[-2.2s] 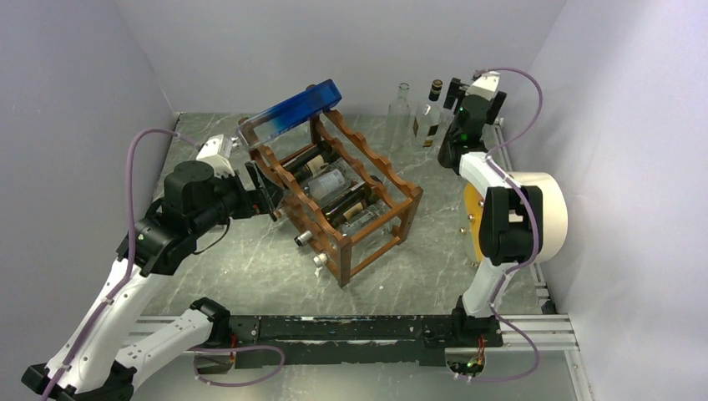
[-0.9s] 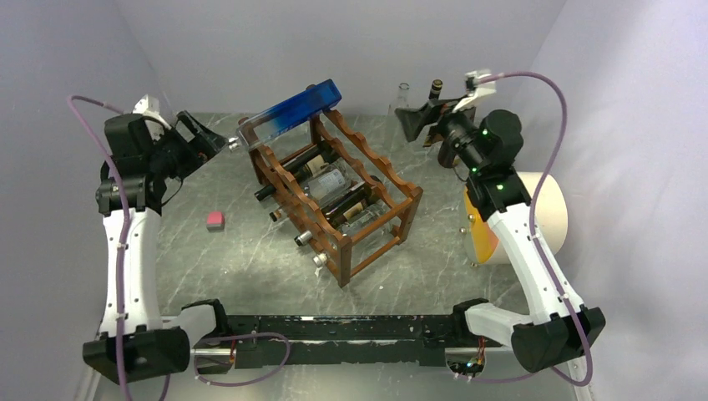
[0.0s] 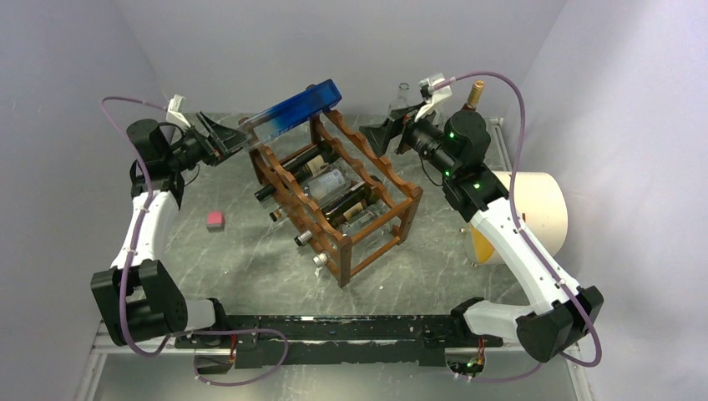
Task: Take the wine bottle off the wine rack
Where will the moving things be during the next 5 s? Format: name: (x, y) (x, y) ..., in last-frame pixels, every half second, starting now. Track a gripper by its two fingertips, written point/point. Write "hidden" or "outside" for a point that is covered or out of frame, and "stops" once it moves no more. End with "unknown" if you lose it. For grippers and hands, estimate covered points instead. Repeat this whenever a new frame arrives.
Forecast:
blue square bottle: (289, 114) (289, 114) (290, 113) (288, 112) (286, 112) (286, 111) (290, 111) (294, 111) (305, 104) (341, 100) (391, 103)
robot's left gripper: (241, 146)/(251, 136) (252, 147)/(262, 135) (253, 144)/(262, 134) (250, 136)/(258, 128) (246, 135)/(255, 127) (246, 134)/(256, 127) (251, 135)/(262, 130) (249, 133)/(262, 129) (215, 110)/(242, 103) (197, 147)/(227, 138) (218, 189)/(244, 179)
robot's right gripper: (361, 126)/(390, 111) (355, 129)/(385, 114) (342, 135)/(373, 119) (310, 149)/(328, 116) (285, 133)/(288, 94) (271, 140)/(268, 103) (266, 136)/(260, 102) (263, 130)/(257, 105) (271, 129)/(267, 105) (310, 89)/(324, 68) (374, 75)/(396, 64)

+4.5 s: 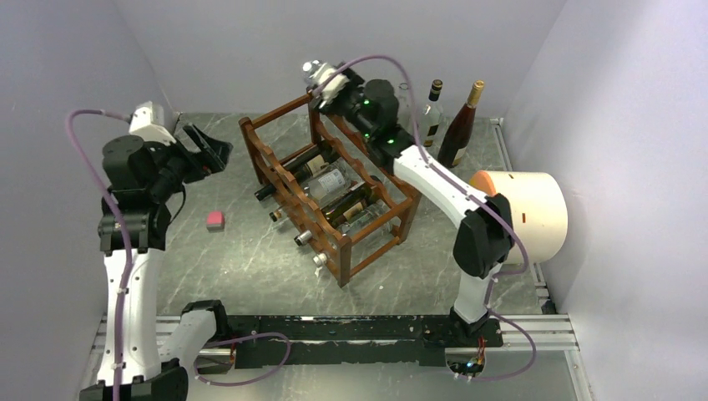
blue square bottle: (345, 100) (395, 103) (418, 138) (425, 143) (433, 147) stops
robot's left gripper: (200, 154)/(229, 144) (218, 189)/(245, 179) (240, 199)/(263, 196) (247, 198)/(269, 203) (249, 197)/(270, 204) (249, 197)/(270, 204) (249, 197)/(270, 204) (249, 197)/(270, 204) (245, 196)/(267, 202) stops
robot's right gripper: (316, 86)/(332, 66) (378, 79)/(400, 69) (408, 112)/(430, 107) (428, 118)/(450, 119) (430, 122)/(451, 123) (435, 122)/(456, 124) (435, 123)/(455, 125) (436, 111)/(470, 116) (434, 133)/(464, 140) (414, 197)/(428, 196) (404, 203)/(412, 205)

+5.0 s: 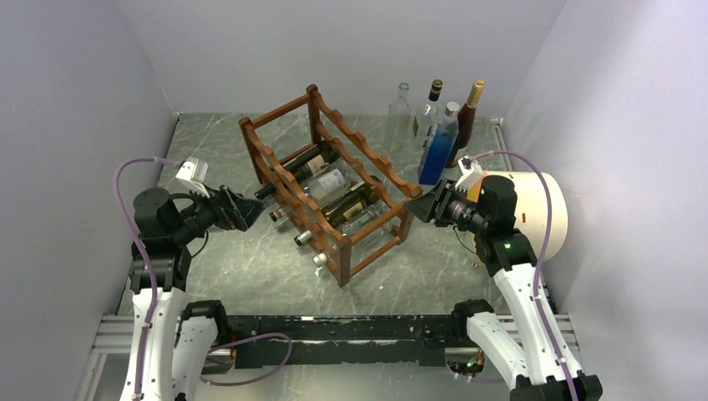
wooden wine rack: (329, 184) (320, 176) (314, 164) stops
green wine bottle with silver neck: (342, 210) (335, 203) (331, 190) (329, 185) (329, 185) (329, 185) (329, 185) (329, 185) (326, 185) (322, 186) (315, 194)
dark wine bottle with black neck: (302, 168) (294, 161) (287, 153) stops
clear bottle with cork top: (317, 189) (313, 185) (303, 170) stops
clear bottle with silver cap: (358, 230) (355, 227) (345, 211) stops
robot's left gripper: (242, 195)/(265, 202) (242, 195)/(265, 201) (240, 196)/(264, 198) (263, 237)/(276, 225) (282, 234)/(293, 223) (288, 229)/(296, 219) (298, 226)/(301, 217) (299, 223)/(301, 219) (287, 227)/(290, 223) (283, 222)/(285, 218) (280, 230)/(281, 226)
robot's right gripper: (405, 203)/(413, 205) (394, 192)/(402, 193) (397, 168)/(407, 170) (398, 163)/(416, 165) (410, 170)/(437, 168) (412, 179)/(439, 177) (411, 179)/(438, 177) (411, 179)/(438, 177) (404, 181)/(430, 177) (330, 177)/(356, 161) (303, 195)/(322, 179)

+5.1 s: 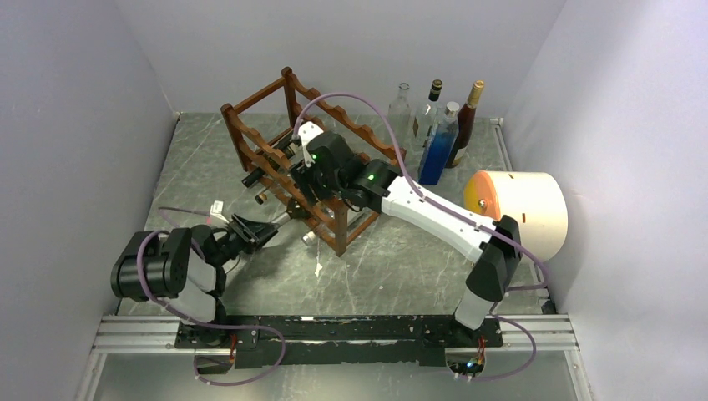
green wine bottle with silver neck: (313, 196) (305, 203) (302, 208) (297, 213) (290, 218) (282, 222) (277, 228) (275, 234) (278, 237) (282, 241) (284, 244)
robot's left gripper: (277, 230)/(279, 226) (265, 233)/(268, 228) (266, 242)/(269, 237) (263, 244)/(266, 238) (257, 250)/(261, 244) (245, 252)/(251, 246) (236, 255)/(243, 249) (231, 252)/(239, 247) stops
robot's right gripper: (304, 191)/(323, 177) (307, 186)/(327, 176) (308, 185)/(328, 174) (314, 183)/(333, 171) (314, 183)/(333, 171) (314, 182)/(333, 170) (315, 182)/(335, 169) (290, 170)/(321, 144) (263, 259)/(270, 222) (250, 266)/(250, 231) (240, 253)/(241, 232)

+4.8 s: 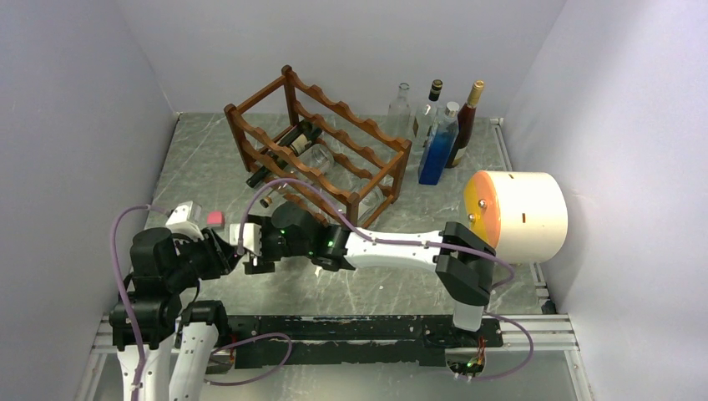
green wine bottle with silver neck: (283, 243) (285, 246) (295, 262) (340, 261) (396, 224) (422, 186) (425, 176) stops
robot's left gripper: (233, 250)/(243, 249) (214, 237)/(246, 235) (196, 223)/(230, 218) (202, 225)/(234, 217) (206, 227)/(237, 219) (207, 227)/(238, 219) (207, 227)/(238, 219) (208, 227)/(239, 218) (210, 227)/(241, 218) (237, 226)/(260, 212) (245, 217)/(250, 195)
robot's right gripper: (243, 261)/(243, 232) (242, 248)/(243, 235) (264, 251)/(269, 240) (330, 234)/(338, 226) (397, 192)/(408, 190) (430, 146)/(441, 147) (433, 146)/(442, 148) (432, 147)/(442, 148) (426, 145)/(461, 149) (414, 176)/(447, 171) (406, 181)/(436, 173)

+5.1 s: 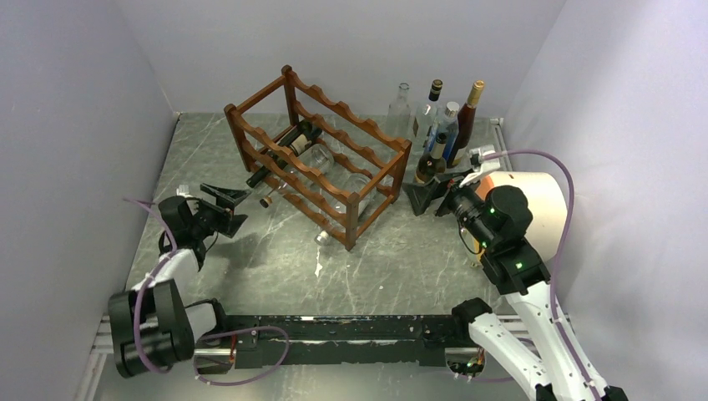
dark wine bottle with black neck: (288, 150) (288, 150) (288, 150) (288, 150) (287, 150) (282, 154) (272, 165) (264, 175) (256, 186) (249, 193) (232, 204)
robot's left gripper: (245, 215)/(249, 193) (245, 200)/(247, 180) (254, 189)/(257, 174) (256, 184)/(258, 170) (259, 181)/(260, 173) (249, 189)/(249, 182) (242, 202)/(241, 196) (236, 212)/(236, 205) (235, 223)/(236, 217) (222, 225)/(226, 218) (203, 225)/(208, 217)
robot's right gripper: (404, 182)/(434, 174) (408, 180)/(438, 173) (407, 181)/(437, 174) (395, 172)/(423, 164) (334, 181)/(362, 166) (312, 179)/(337, 162) (314, 179)/(329, 170) (313, 177)/(326, 170) (309, 177)/(320, 171) stops

